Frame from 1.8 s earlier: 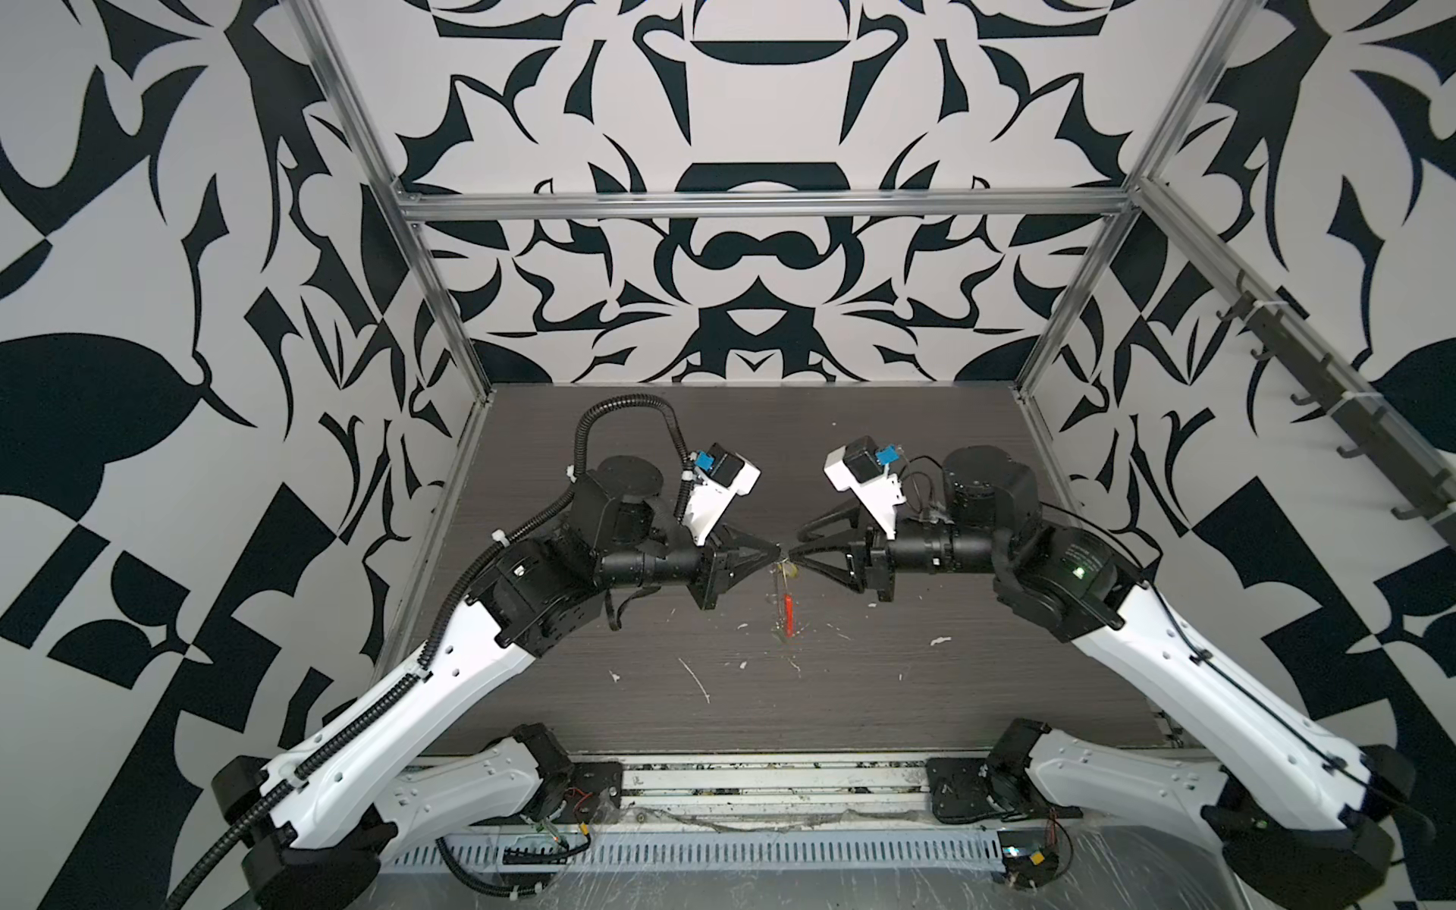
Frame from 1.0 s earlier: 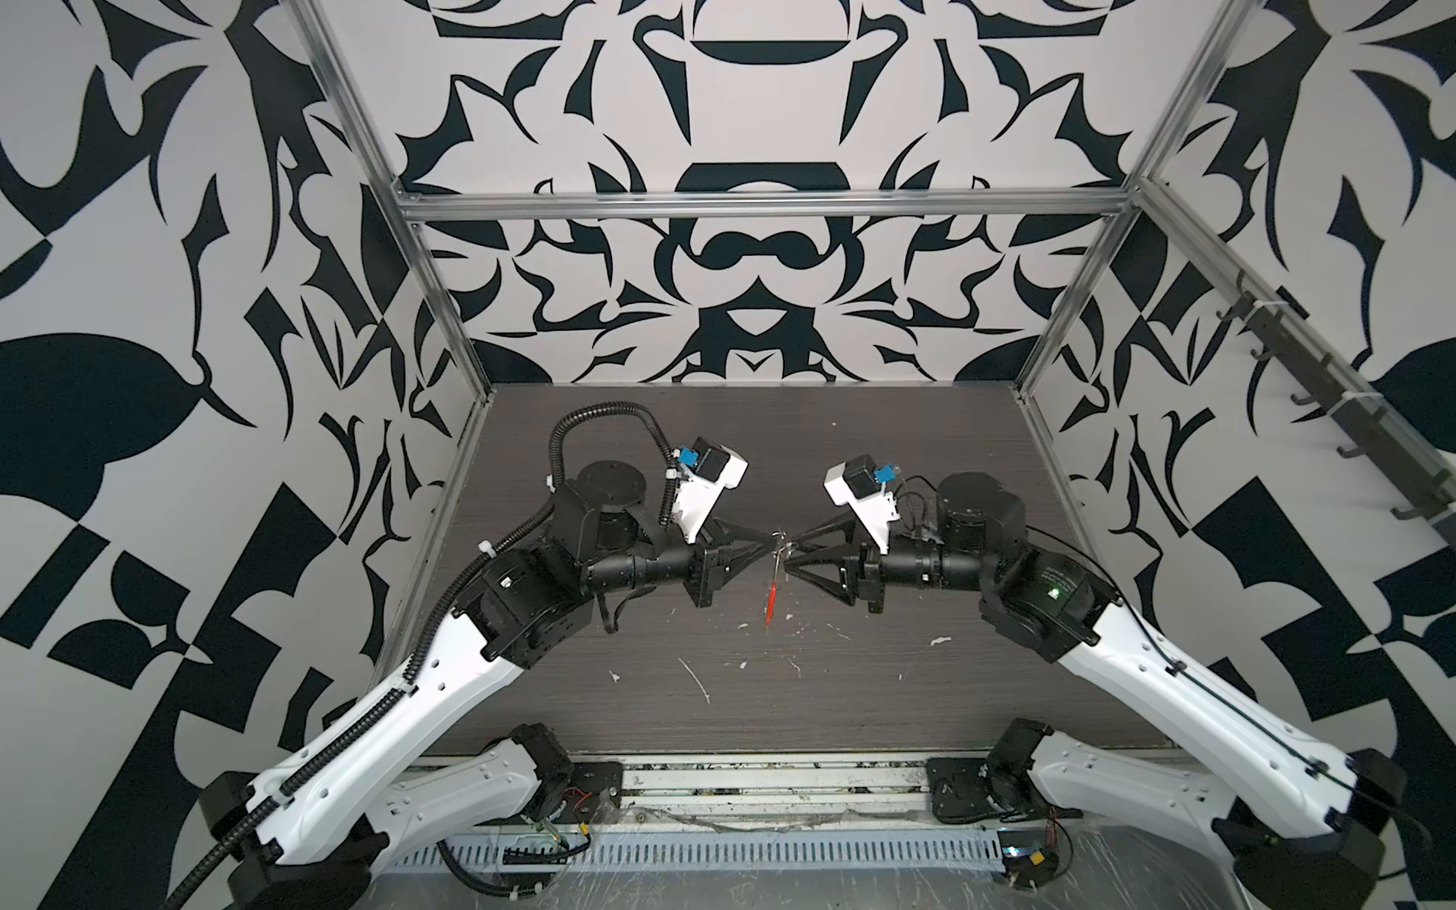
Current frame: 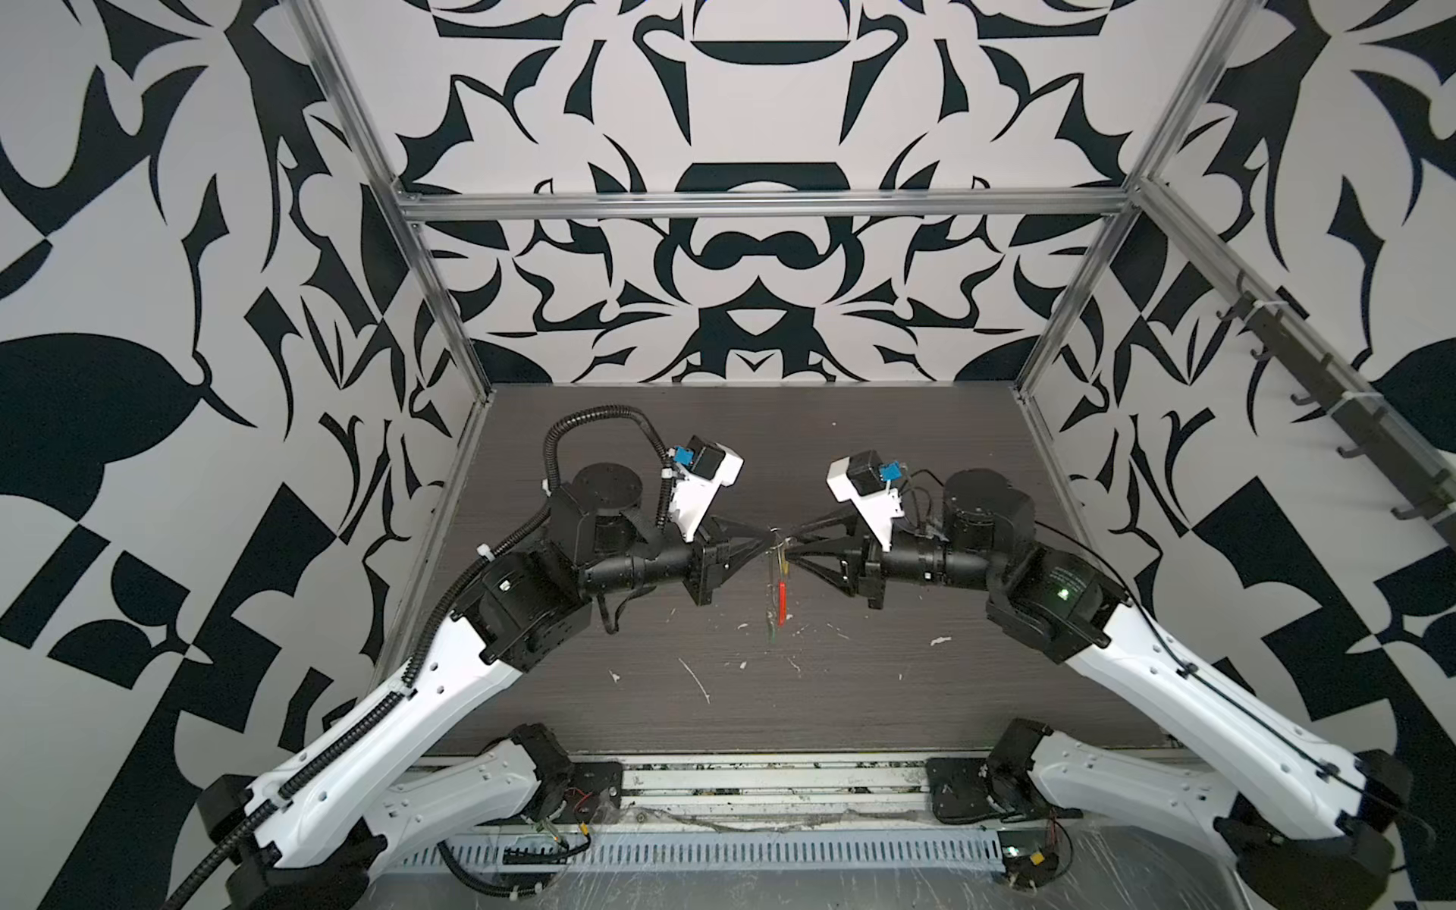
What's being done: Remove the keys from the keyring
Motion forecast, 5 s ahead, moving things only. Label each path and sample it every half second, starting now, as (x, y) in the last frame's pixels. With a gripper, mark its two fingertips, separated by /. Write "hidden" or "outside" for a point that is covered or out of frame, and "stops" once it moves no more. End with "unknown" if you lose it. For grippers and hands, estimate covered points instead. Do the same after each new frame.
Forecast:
metal keyring with red sleeve: (778, 585) (776, 582) (746, 582) (747, 574) (771, 575) stops
key with yellow tag: (783, 562) (769, 560) (757, 554) (754, 544) (761, 544) (766, 551) stops
key with green tag: (771, 626) (767, 614) (725, 610) (732, 609) (782, 619) (779, 628) (765, 636) stops
robot's right gripper: (786, 553)/(792, 535) (785, 548)/(786, 547) (770, 550)/(770, 550) (760, 542)/(760, 542) (773, 545)/(774, 544) (779, 550)/(780, 549) (787, 560)/(787, 559) (785, 563)/(786, 562) (782, 560)/(782, 559) (782, 545)/(782, 544) (787, 558)/(789, 553)

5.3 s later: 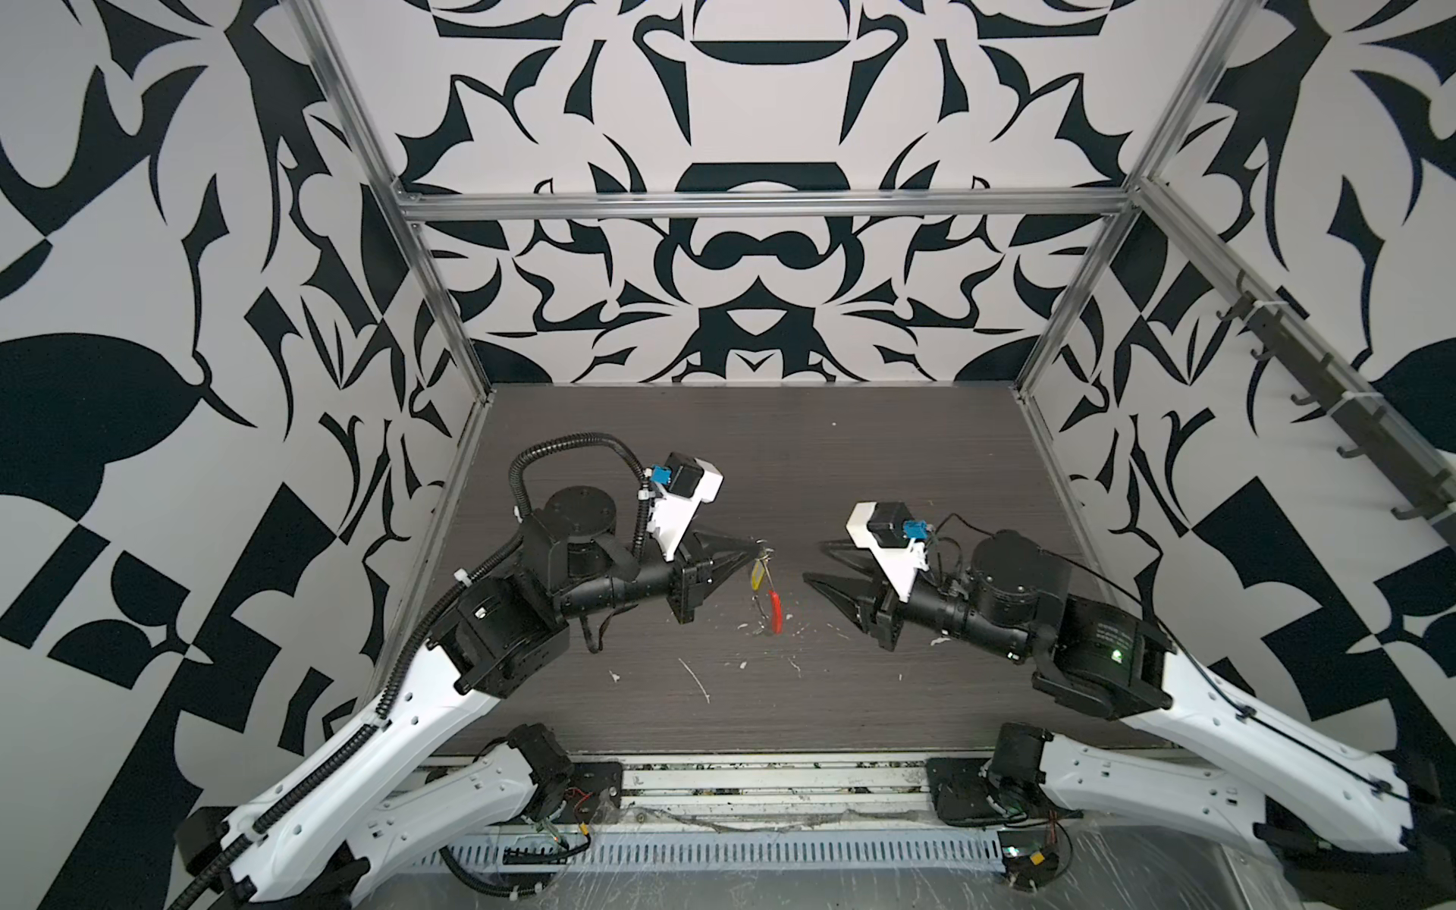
metal keyring with red sleeve: (769, 596) (761, 613) (769, 615) (773, 605) (771, 562) (764, 560) (764, 571) stops
key with yellow tag: (758, 573) (776, 592) (777, 585) (778, 578) (762, 541) (762, 539) (758, 550) stops
key with green tag: (762, 635) (762, 660) (767, 667) (767, 655) (764, 605) (758, 598) (761, 612) stops
robot's right gripper: (804, 574)/(818, 547) (777, 600)/(790, 568) (779, 597)/(790, 565) (805, 583)/(821, 553) (797, 558)/(817, 533) (786, 546)/(807, 520) (794, 513)/(812, 487) (781, 539)/(789, 513) (772, 547)/(778, 522) (772, 545)/(773, 539) (763, 559)/(768, 540)

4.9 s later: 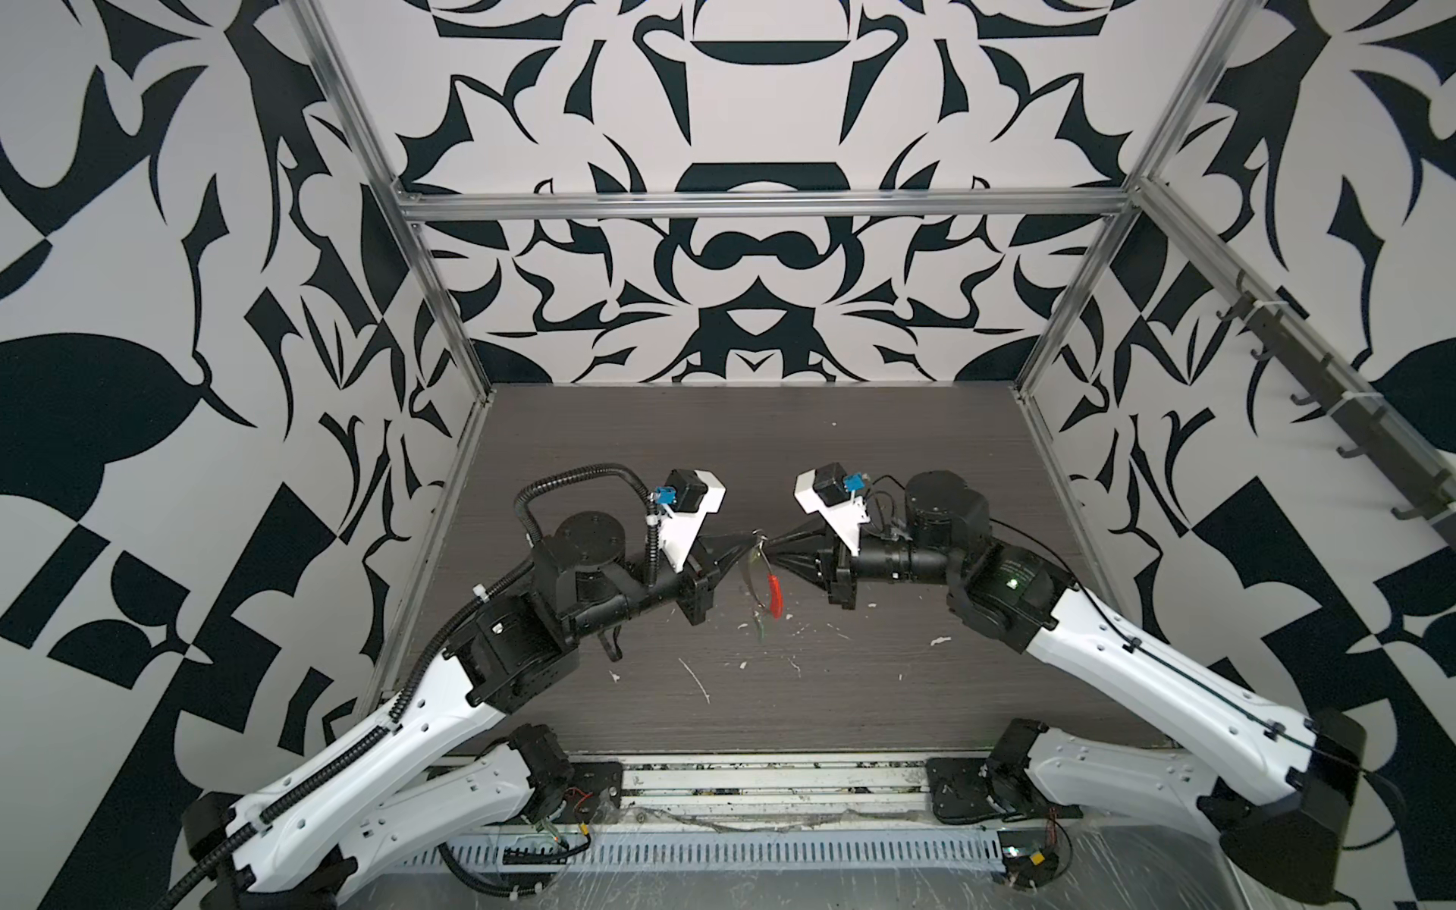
robot's right gripper: (763, 554)/(765, 547) (775, 548)/(782, 523) (761, 549)/(767, 526) (774, 545)/(783, 520) (768, 547)/(773, 523) (760, 549)/(763, 531) (761, 542)/(761, 541) stops

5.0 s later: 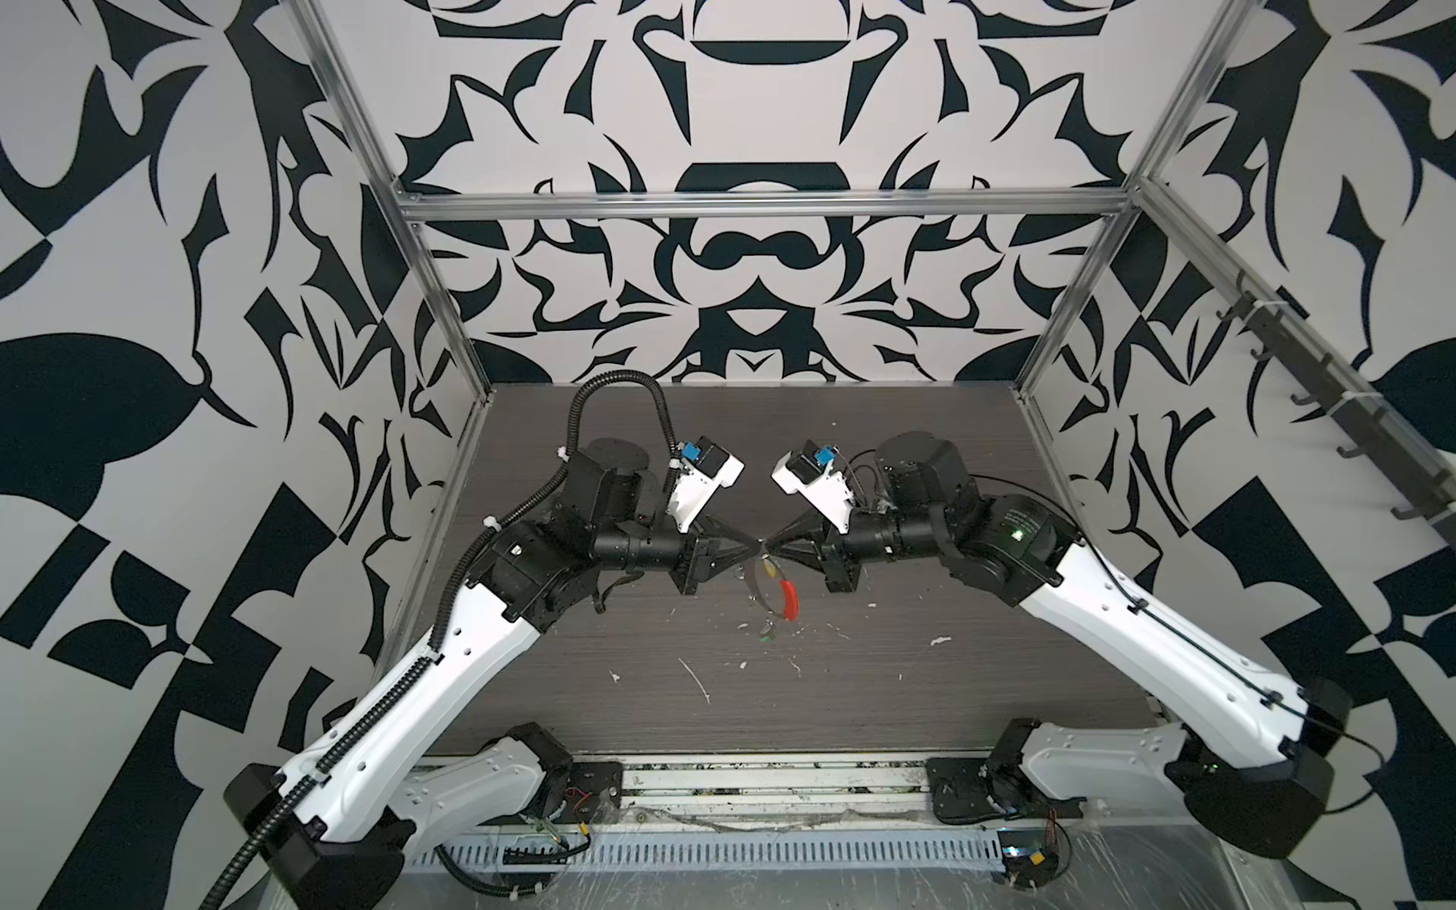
metal keyring with red sleeve: (771, 585) (767, 546) (762, 548) (760, 548) (758, 548) (752, 548) (746, 548) (749, 555) (760, 573) (773, 598) (772, 598)
key with yellow tag: (769, 566) (760, 532) (762, 530) (761, 529) (756, 527) (752, 524) (747, 522) (757, 534) (771, 554) stops
key with green tag: (769, 628) (762, 582) (770, 593) (757, 595) (757, 601) (747, 603) (737, 605) (737, 598) (757, 616) (789, 662) (779, 653)
robot's left gripper: (755, 538)/(755, 538) (745, 509)/(745, 509) (747, 508)/(747, 508) (745, 506)/(745, 506) (740, 500)/(740, 500) (736, 495)/(736, 495) (728, 497)/(728, 497) (738, 505)/(738, 505) (750, 524)/(750, 524) (757, 536)/(757, 536) (760, 537)/(760, 537)
robot's right gripper: (767, 548)/(768, 548) (779, 553)/(790, 529) (765, 554)/(780, 529) (769, 539)/(771, 537) (768, 536)/(769, 534) (758, 539)/(759, 537) (744, 543)/(746, 541) (764, 569)/(773, 548) (784, 554)/(797, 527) (781, 555)/(792, 532) (784, 556)/(785, 555)

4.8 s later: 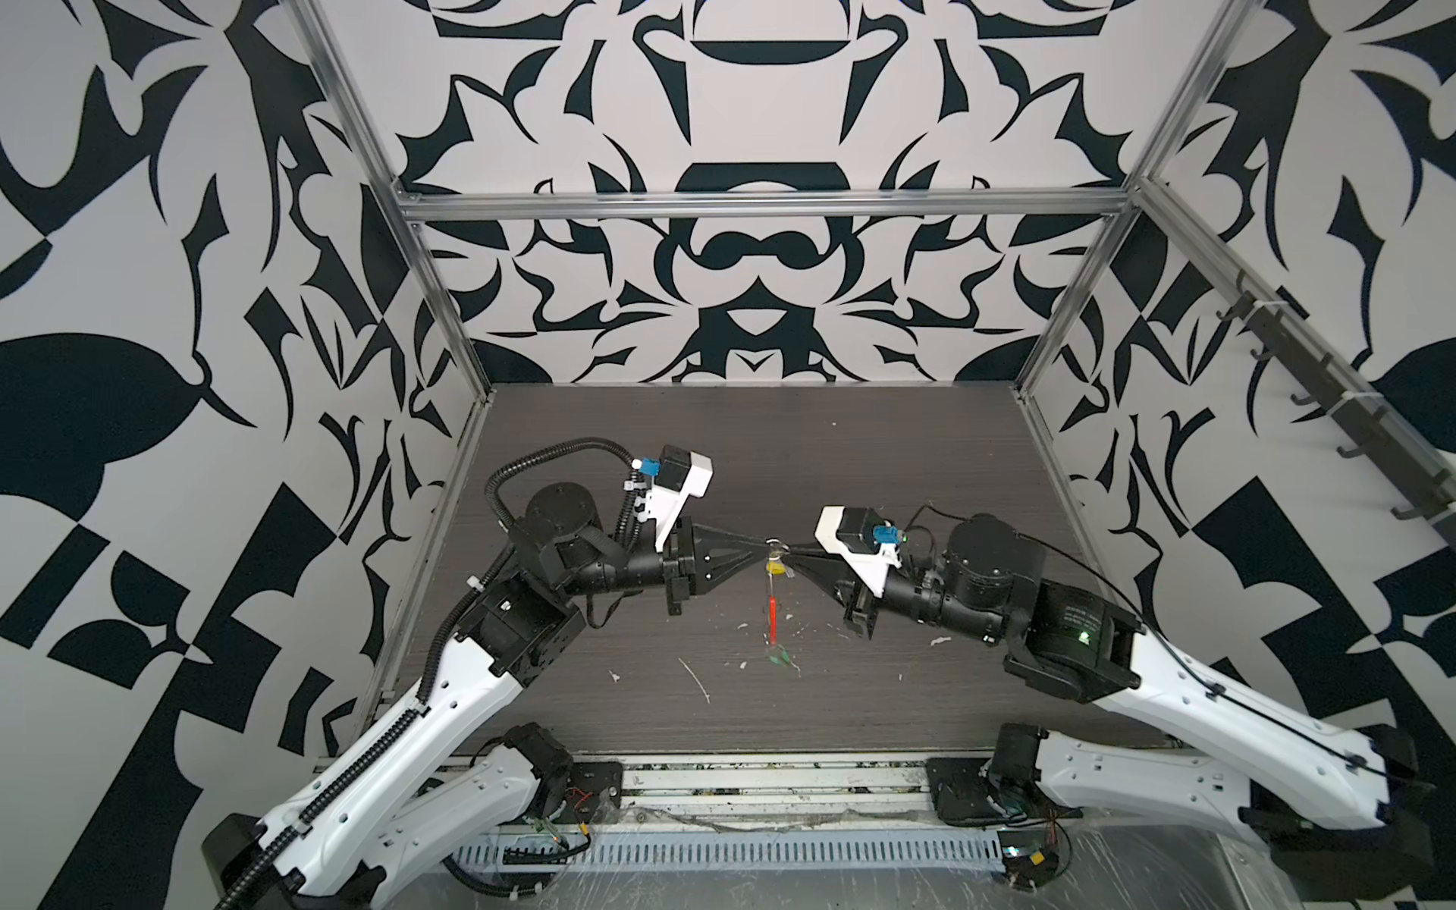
metal keyring with red sleeve: (773, 601) (771, 592) (768, 584) (763, 572) (756, 558) (749, 544) (744, 566) (719, 564) (712, 573) stops
key with yellow tag: (776, 564) (781, 561) (787, 559) (802, 567) (823, 583) (844, 598) stops
key with green tag: (783, 657) (773, 645) (764, 633) (757, 618) (751, 603) (746, 587) (739, 598) (762, 607) stops
robot's left gripper: (759, 537)/(759, 537) (759, 533)/(759, 533) (754, 527)/(754, 527) (745, 514)/(745, 514) (731, 503)/(731, 503) (729, 500)/(729, 500) (731, 525)/(731, 525) (698, 526)/(698, 526) (686, 536)/(698, 530) (660, 493)/(701, 474) (562, 474)/(613, 444)
robot's right gripper: (782, 556)/(784, 550) (788, 557)/(789, 555) (794, 556)/(795, 555) (805, 535)/(806, 534) (828, 574)/(828, 573) (831, 554)/(867, 552) (845, 537)/(880, 535) (849, 538)/(885, 536) (851, 542)/(887, 540) (862, 538)/(902, 538) (885, 528)/(941, 543)

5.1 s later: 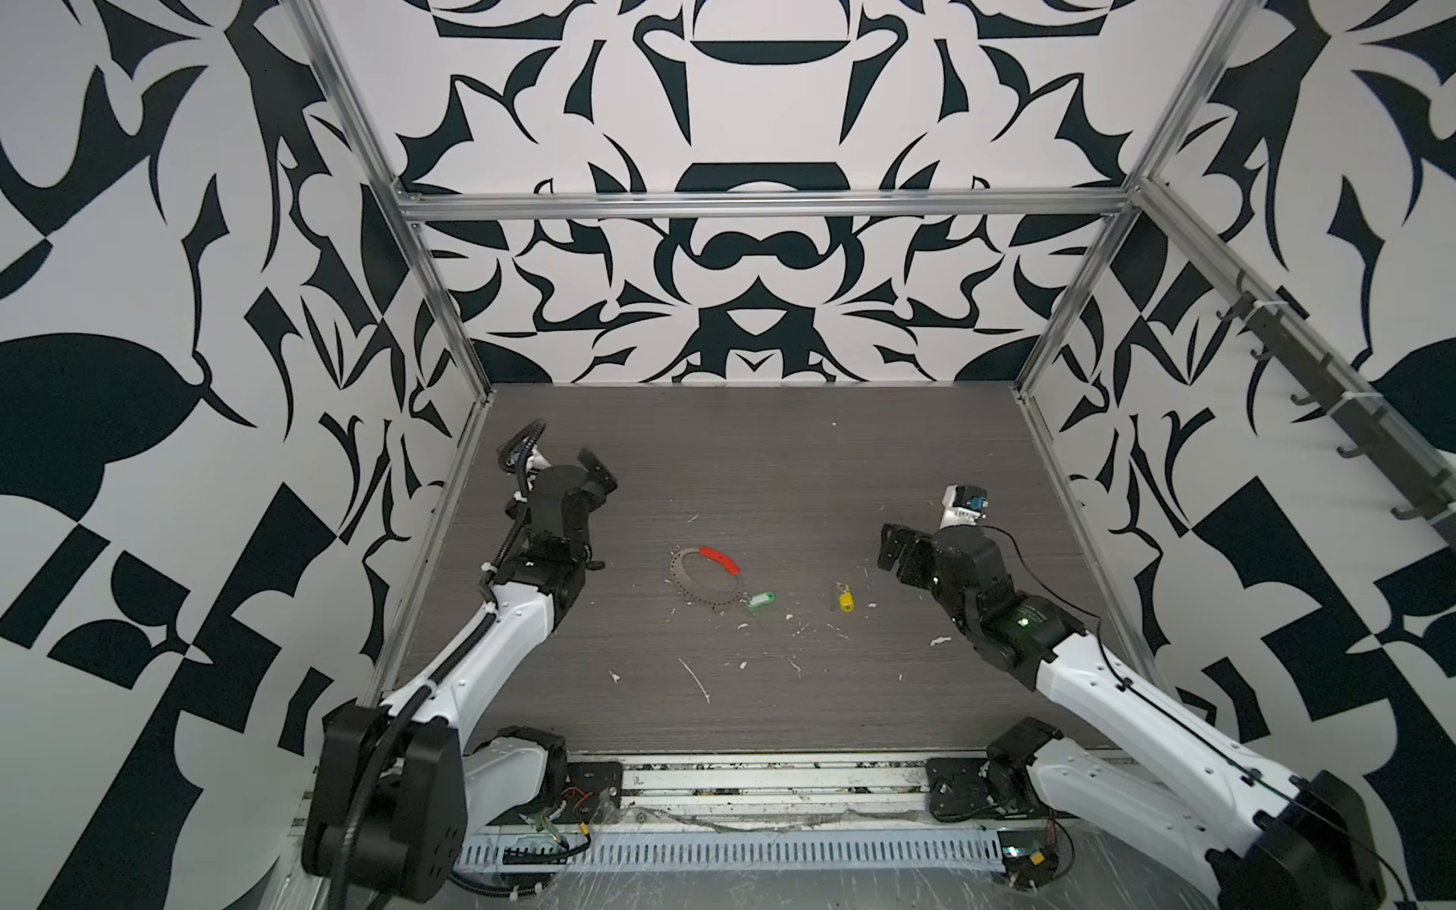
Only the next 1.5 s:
robot's left gripper: (533, 484)/(583, 450) (489, 524)/(541, 499) (505, 539)/(560, 520) (509, 525)/(563, 507)
robot's right gripper: (886, 528)/(942, 544) (895, 522)/(952, 539) (903, 521)/(961, 533) (922, 504)/(987, 514)

